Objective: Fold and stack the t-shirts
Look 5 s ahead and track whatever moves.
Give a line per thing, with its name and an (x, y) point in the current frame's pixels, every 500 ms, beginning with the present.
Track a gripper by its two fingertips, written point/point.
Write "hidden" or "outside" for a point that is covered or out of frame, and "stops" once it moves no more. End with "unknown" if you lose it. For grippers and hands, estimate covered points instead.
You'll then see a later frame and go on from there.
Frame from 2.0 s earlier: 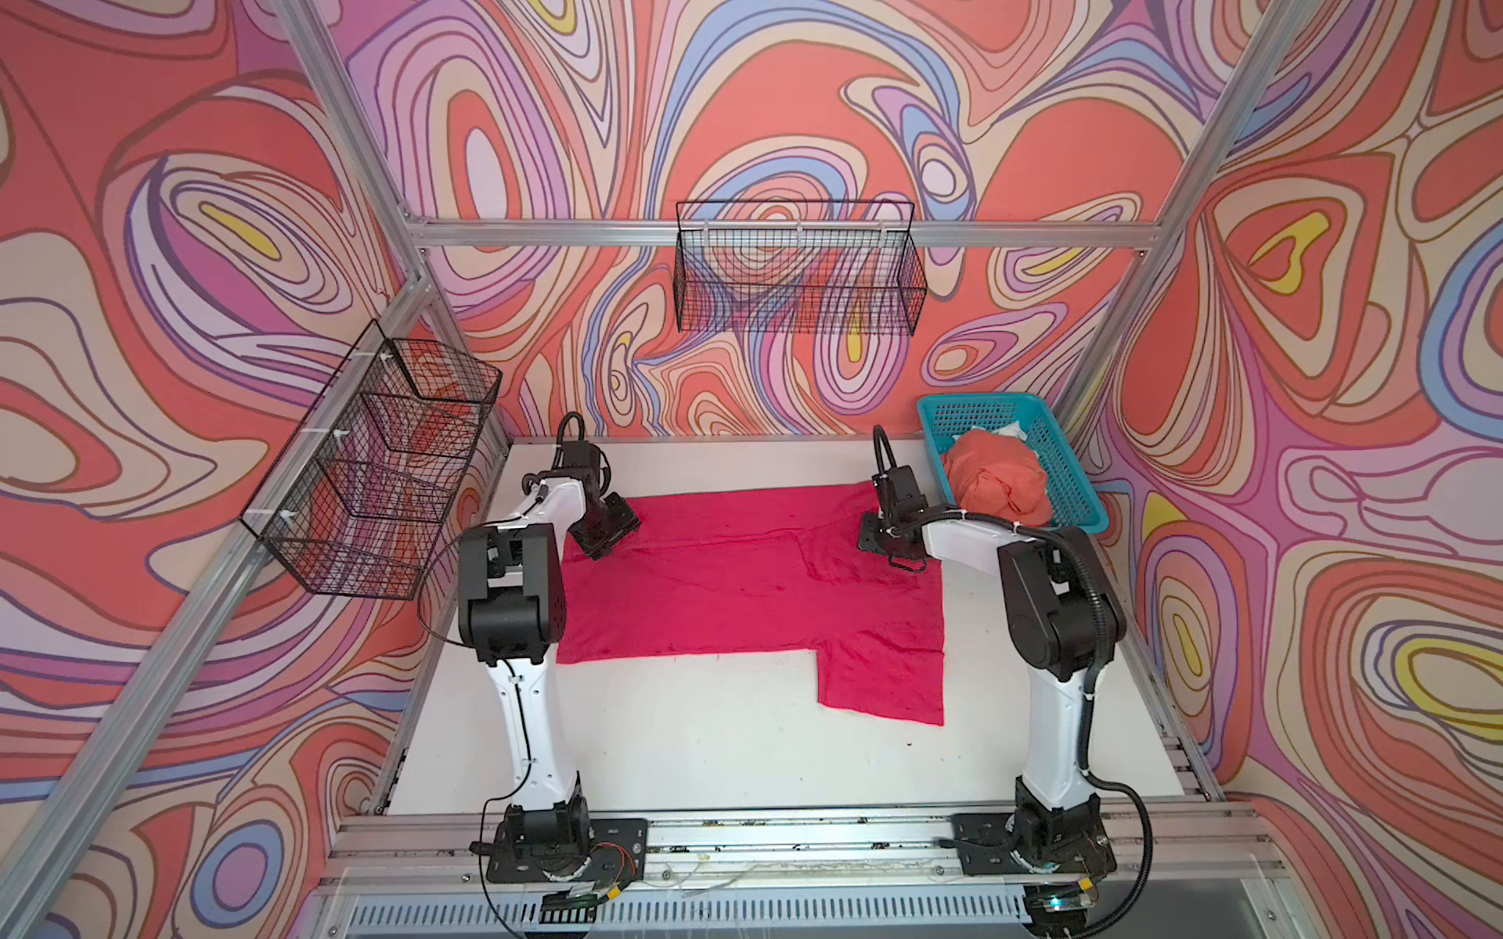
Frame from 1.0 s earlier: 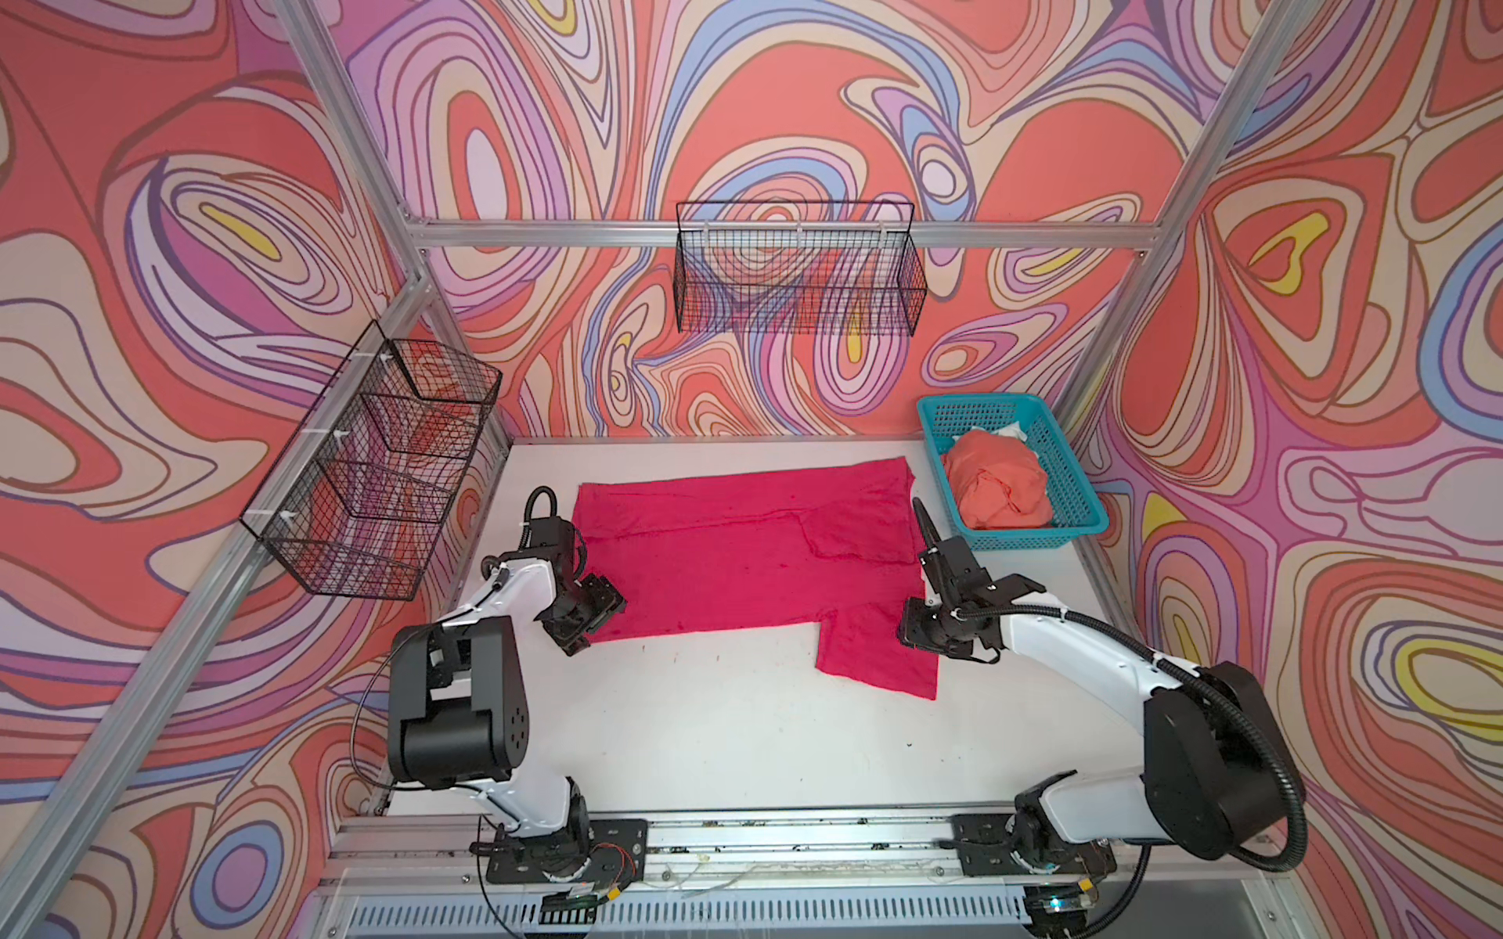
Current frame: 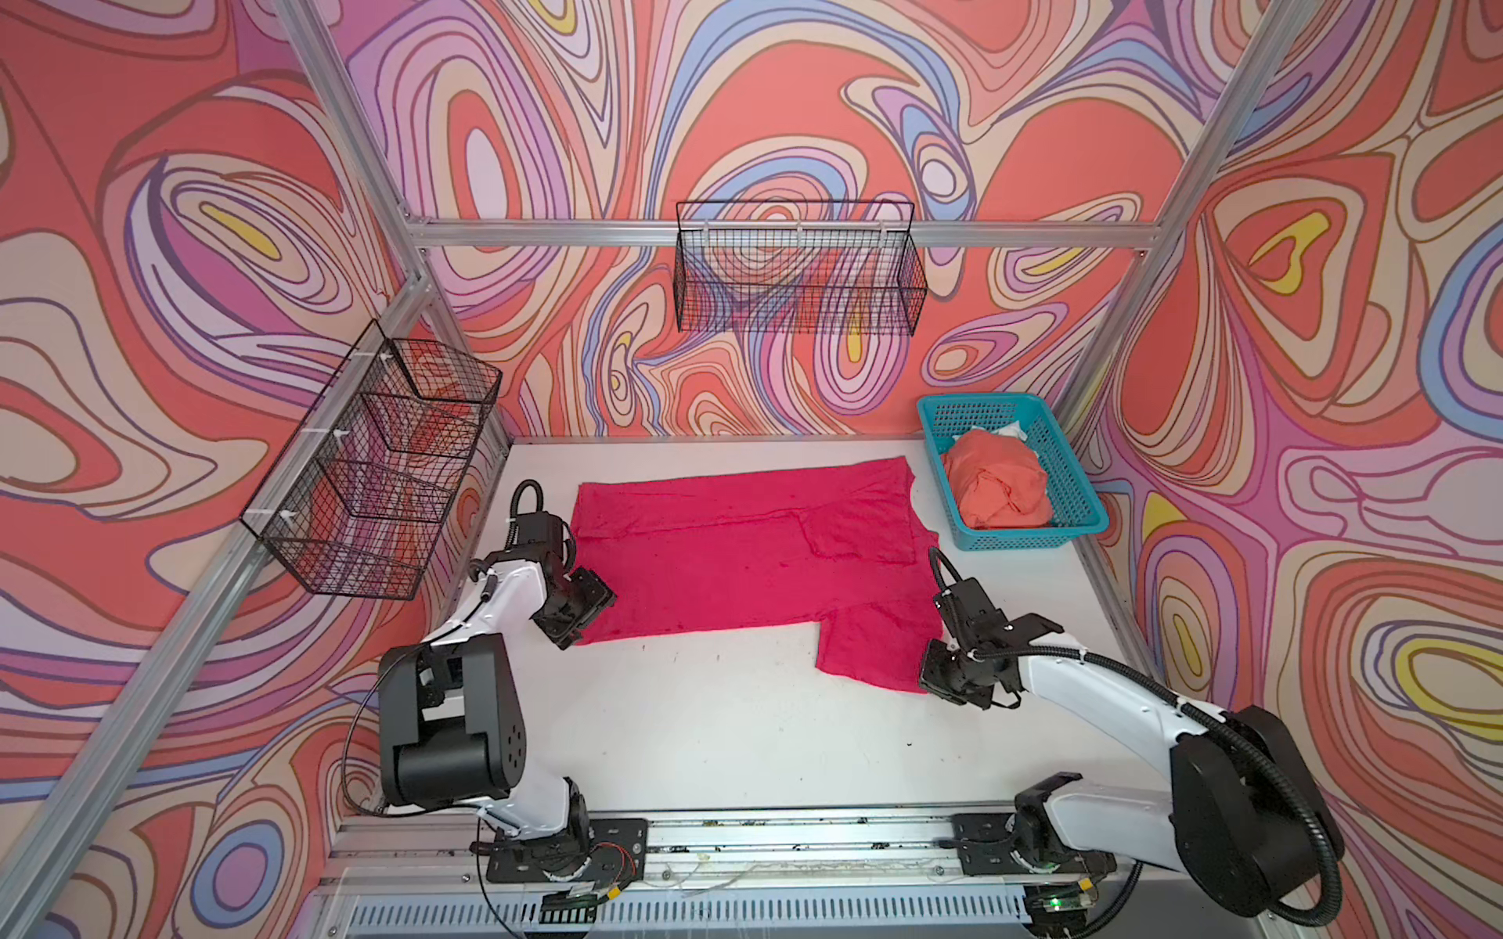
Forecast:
magenta t-shirt: (768, 563) (766, 560) (766, 559) (766, 559) (761, 575) (761, 599) (759, 604) (754, 587) stops
robot's left gripper: (581, 634)/(609, 606) (561, 654)/(581, 630) (568, 645)/(574, 638) (570, 641)/(570, 641) (561, 655)/(561, 655) (559, 682)/(559, 682) (566, 681)/(566, 681) (562, 623)/(562, 623) stops
robot's right gripper: (930, 686)/(930, 686) (927, 647)/(927, 647) (927, 647)/(927, 647) (929, 642)/(929, 642) (951, 649)/(951, 649) (961, 670)/(961, 670) (931, 620)/(931, 620) (904, 530)/(904, 530) (893, 513)/(893, 513) (890, 497)/(890, 497) (885, 491)/(885, 491)

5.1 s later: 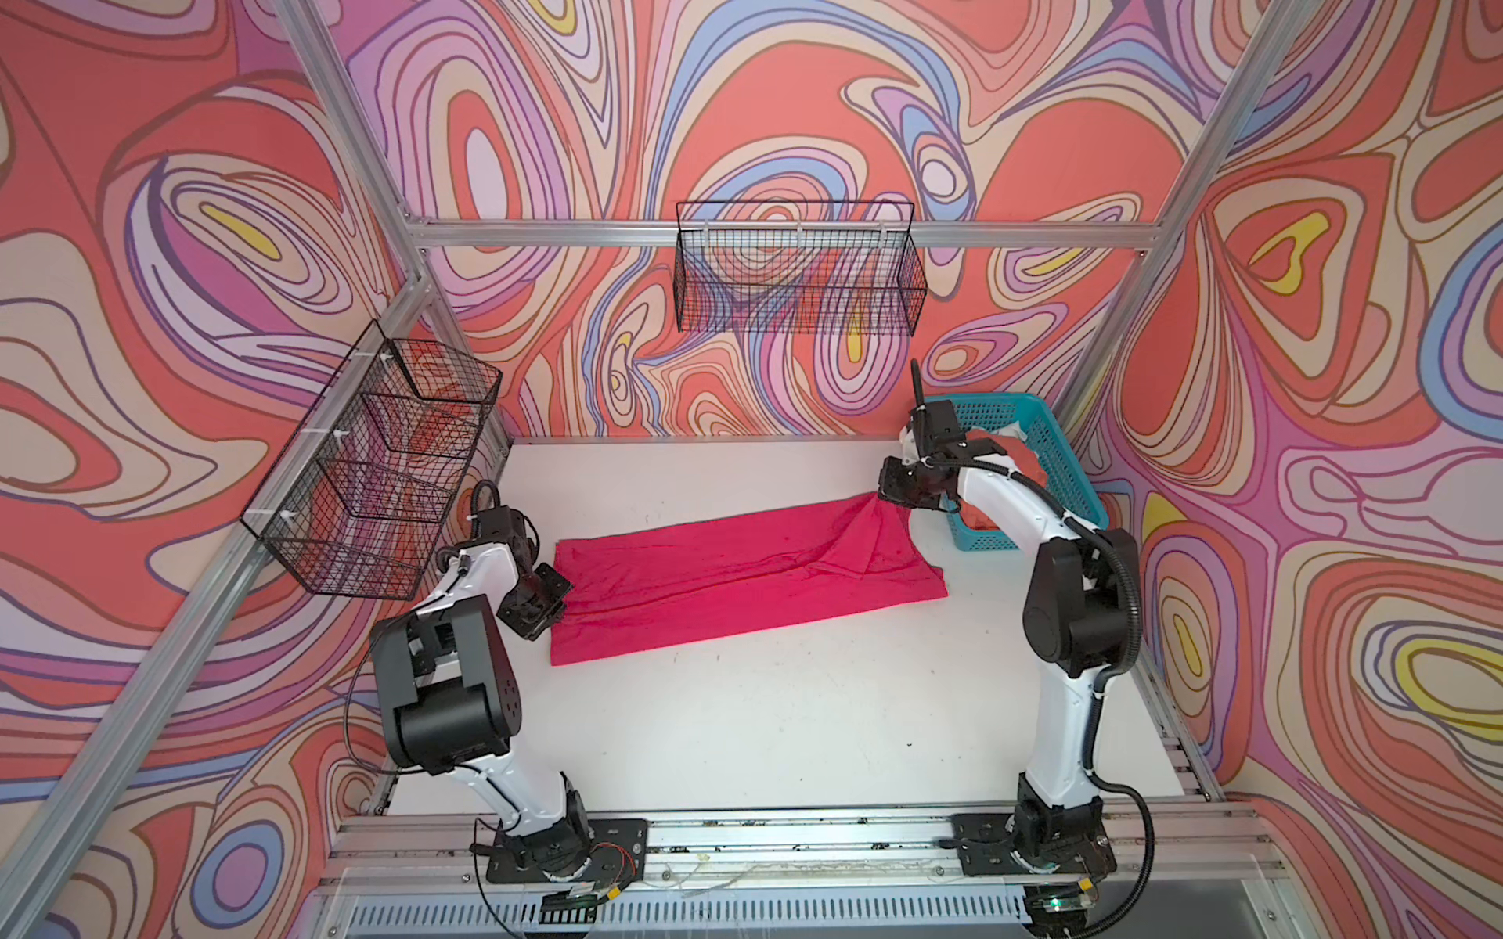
robot's left gripper: (559, 618)/(559, 618) (558, 605)/(558, 605) (554, 615)/(563, 604) (533, 608)/(561, 577) (550, 615)/(580, 584) (550, 615)/(580, 584) (550, 615)/(580, 585) (550, 616)/(580, 585) (553, 615)/(583, 585) (586, 611)/(618, 584) (598, 613)/(629, 587)
robot's right gripper: (885, 494)/(885, 494) (888, 496)/(888, 496) (883, 501)/(884, 502) (863, 524)/(885, 530) (832, 561)/(858, 570) (842, 563)/(848, 565) (824, 536)/(824, 536) (807, 529)/(807, 529) (792, 524)/(812, 528) (791, 539)/(813, 543) (776, 535)/(797, 539)

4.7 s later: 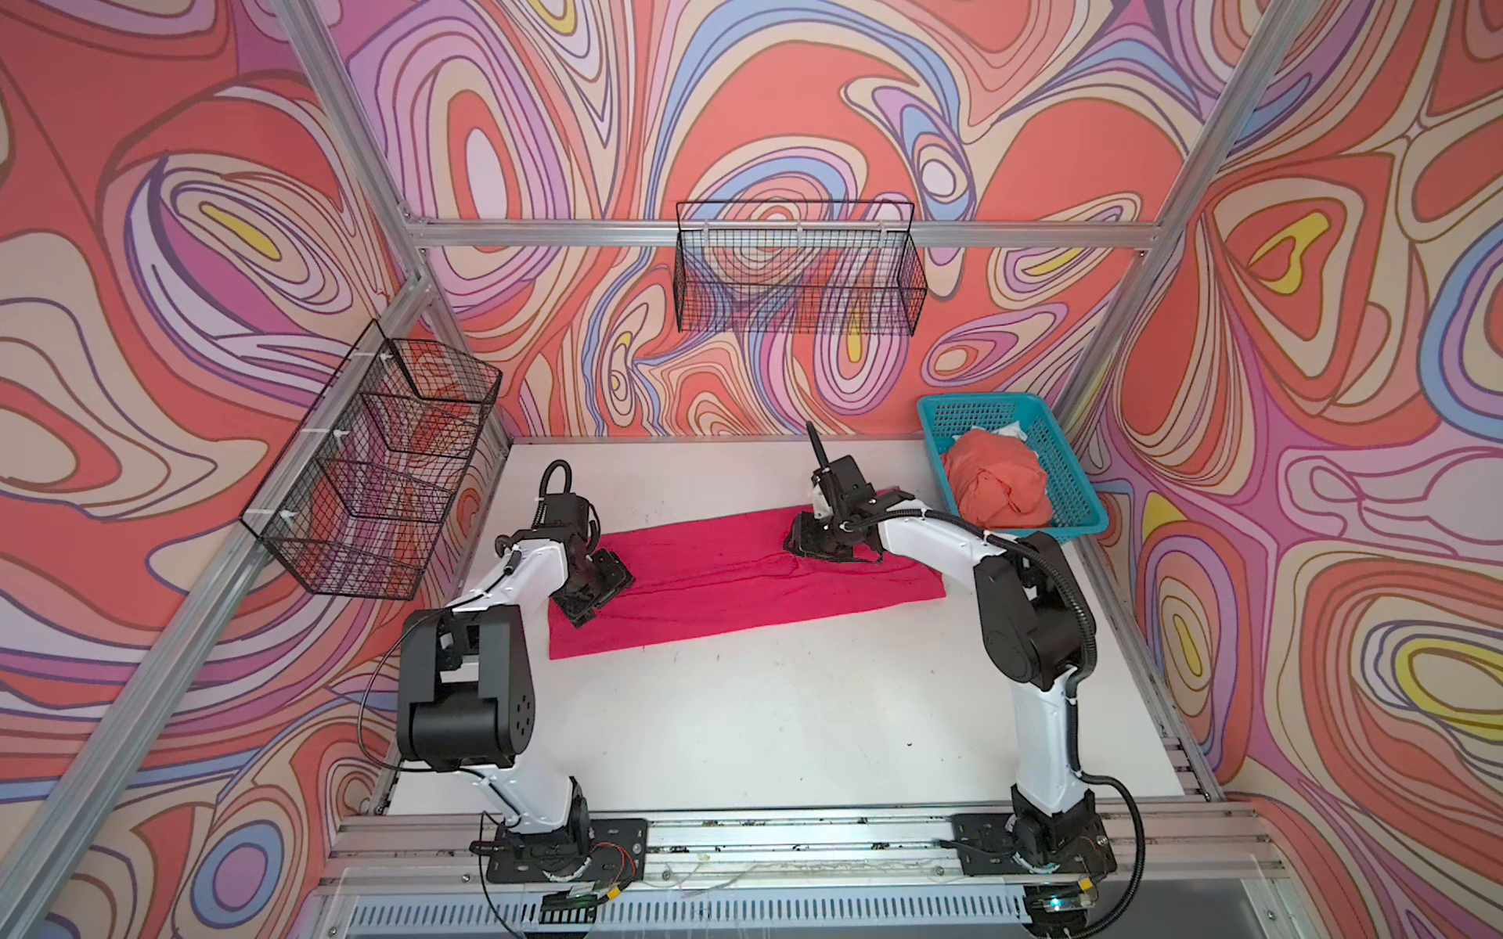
robot's left gripper: (597, 612)/(628, 586) (598, 614)/(629, 588) (599, 616)/(629, 590) (599, 612)/(632, 587) (596, 614)/(629, 591) (591, 606)/(626, 584) (604, 572)/(637, 555) (606, 610)/(638, 593) (662, 659)/(695, 643) (681, 629)/(718, 615) (673, 653)/(706, 640)
robot's right gripper: (785, 545)/(806, 549) (773, 536)/(793, 539) (775, 518)/(795, 522) (824, 529)/(847, 535) (897, 581)/(922, 590) (900, 573)/(925, 581) (856, 559)/(881, 566) (839, 542)/(863, 546) (809, 494)/(832, 494) (805, 483)/(833, 485) (783, 544)/(809, 547)

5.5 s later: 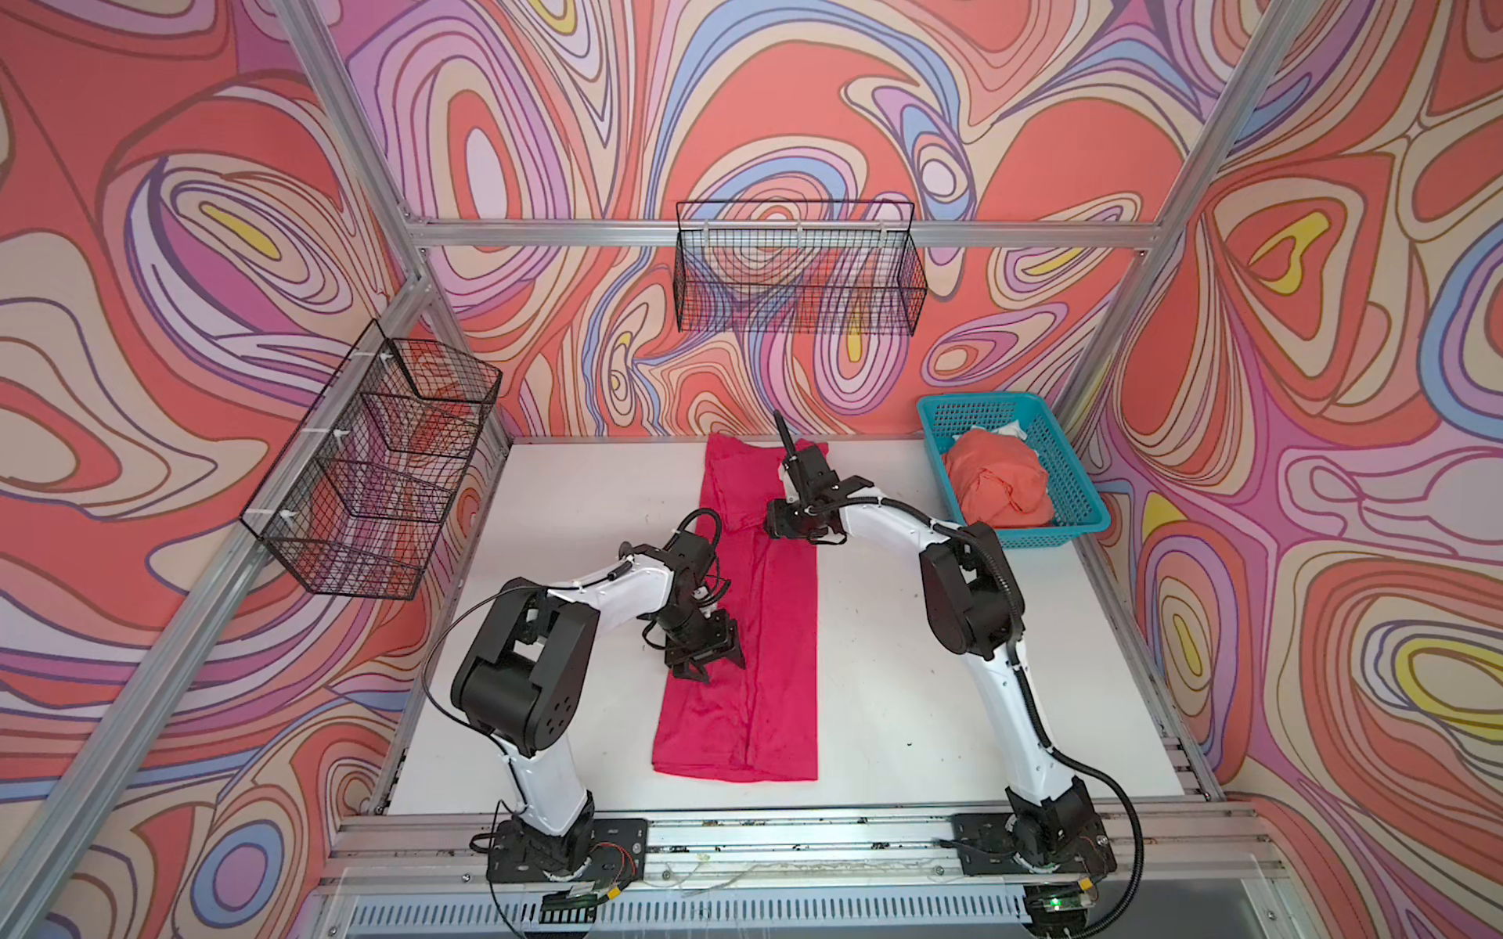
magenta t-shirt: (751, 610) (756, 613) (756, 613) (756, 613) (756, 613) (756, 613) (756, 613) (756, 613) (756, 613) (757, 598) (759, 575)
robot's left gripper: (710, 681)/(744, 668) (721, 674)/(760, 661) (681, 716)/(722, 703) (670, 771)/(709, 757) (669, 783)/(702, 771) (673, 781)/(699, 771) (668, 770)/(691, 762) (680, 769)/(689, 766) (684, 768)/(685, 767) (696, 734)/(697, 734) (701, 667)/(702, 666)
robot's right gripper: (766, 526)/(791, 526) (772, 528)/(798, 526) (817, 626)/(846, 628) (833, 754)/(863, 759) (822, 761)/(847, 766) (828, 764)/(843, 767) (830, 764)/(842, 767) (833, 765)/(840, 767) (837, 767)/(837, 767) (829, 732)/(829, 732) (837, 672)/(837, 672)

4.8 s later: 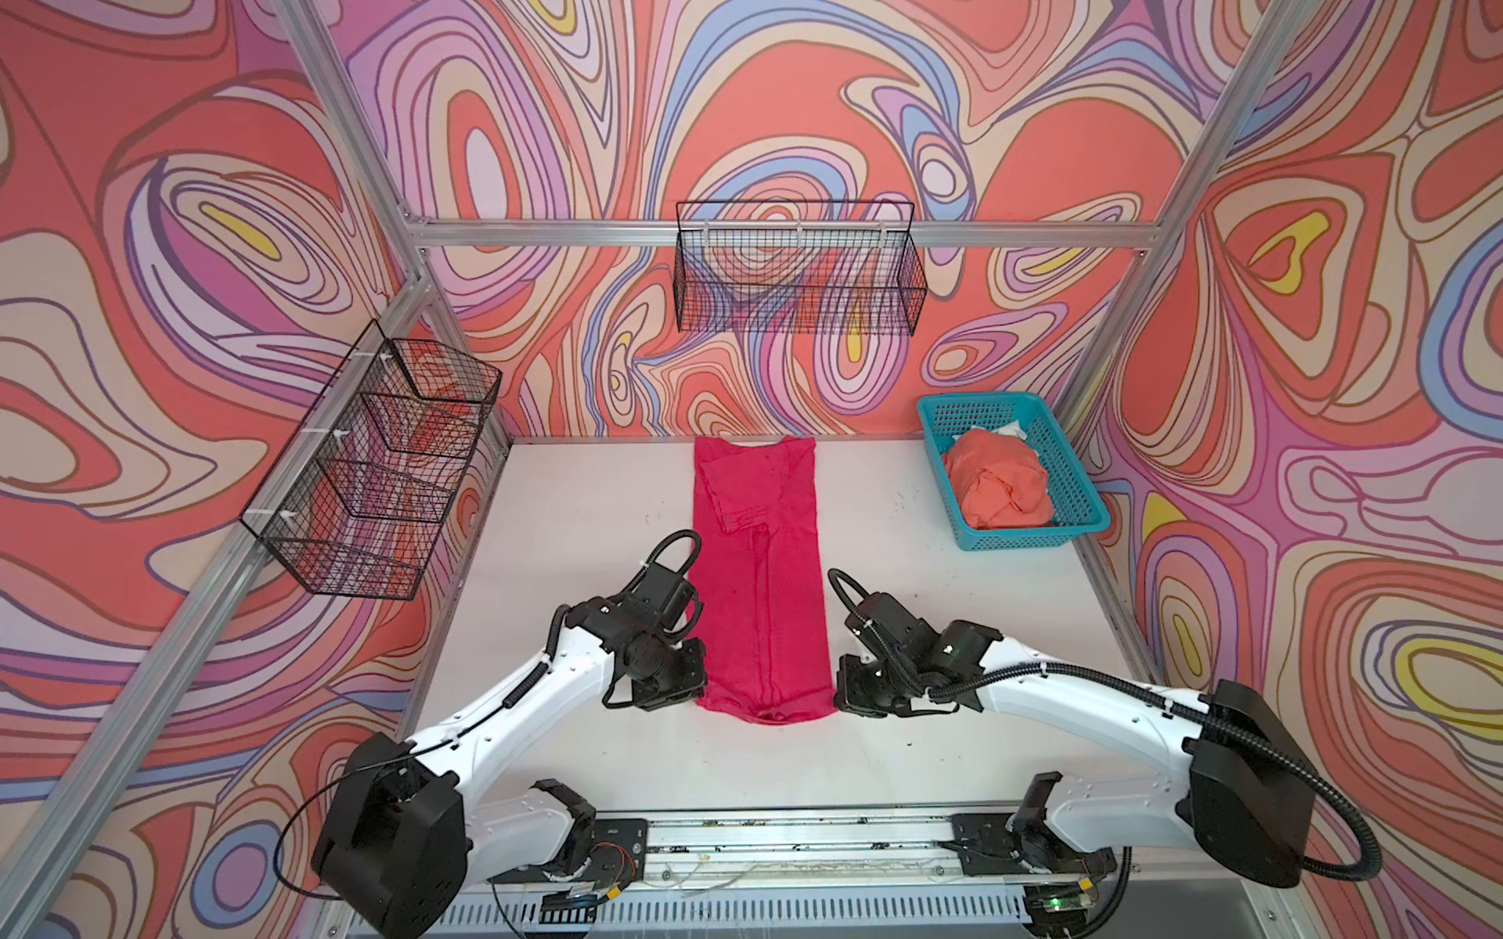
magenta t-shirt: (759, 585) (759, 567) (759, 556) stops
robot's left gripper: (700, 695)/(701, 695) (703, 645)/(704, 644) (704, 593)/(704, 593) (705, 567)/(706, 567) (705, 562)/(706, 562) (703, 565)/(704, 564) (683, 567)/(712, 554) (706, 607)/(734, 595) (706, 641)/(734, 628) stops
robot's right gripper: (836, 702)/(836, 702) (830, 633)/(830, 633) (823, 586)/(823, 586) (823, 568)/(823, 568) (825, 558)/(825, 558) (820, 556)/(820, 556) (812, 550)/(830, 555) (801, 574)/(821, 579) (794, 633)/(814, 638) (803, 631)/(823, 636) (756, 618)/(770, 623)

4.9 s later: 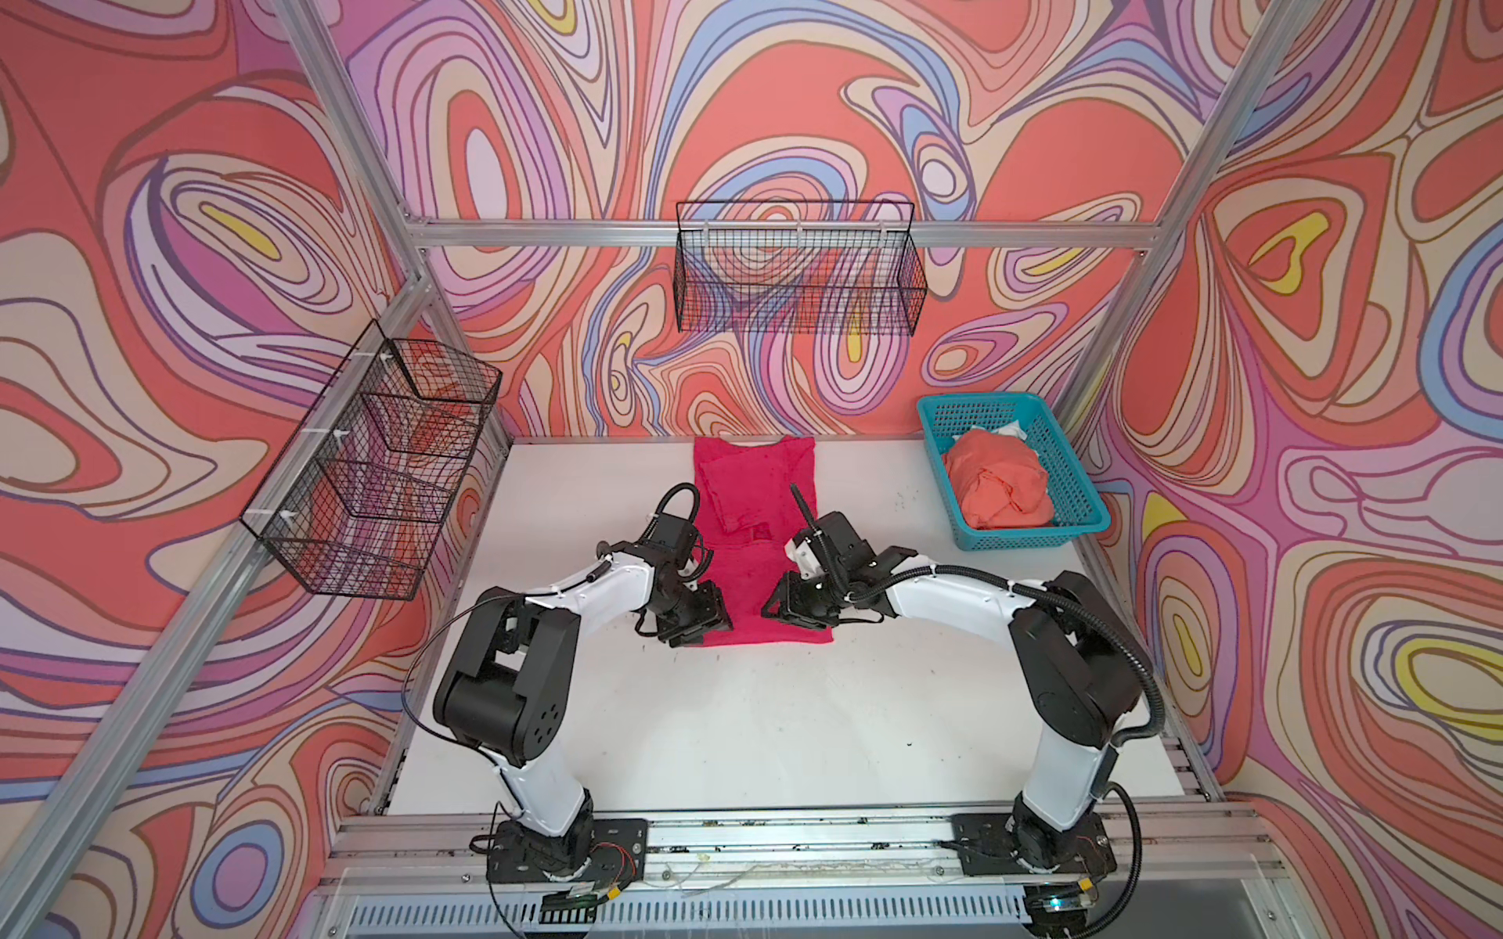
magenta t-shirt: (756, 545) (756, 545) (756, 545) (756, 545) (756, 545) (756, 545) (756, 545) (756, 545) (756, 545) (760, 572) (764, 599)
robot's left gripper: (705, 639)/(732, 627) (702, 645)/(728, 633) (702, 645)/(729, 633) (684, 655)/(711, 643) (685, 651)/(704, 643) (684, 646)/(702, 639) (683, 643)/(699, 637) (689, 644)/(696, 641) (693, 642)/(694, 642) (691, 650)/(691, 650) (668, 718)/(668, 718)
robot's right gripper: (762, 613)/(778, 618) (771, 633)/(785, 639) (821, 639)/(839, 644) (826, 641)/(844, 645) (820, 639)/(835, 643) (820, 639)/(832, 642) (820, 638)/(830, 641) (821, 639)/(828, 641) (823, 641)/(823, 641) (826, 640)/(826, 640) (830, 722)/(830, 722)

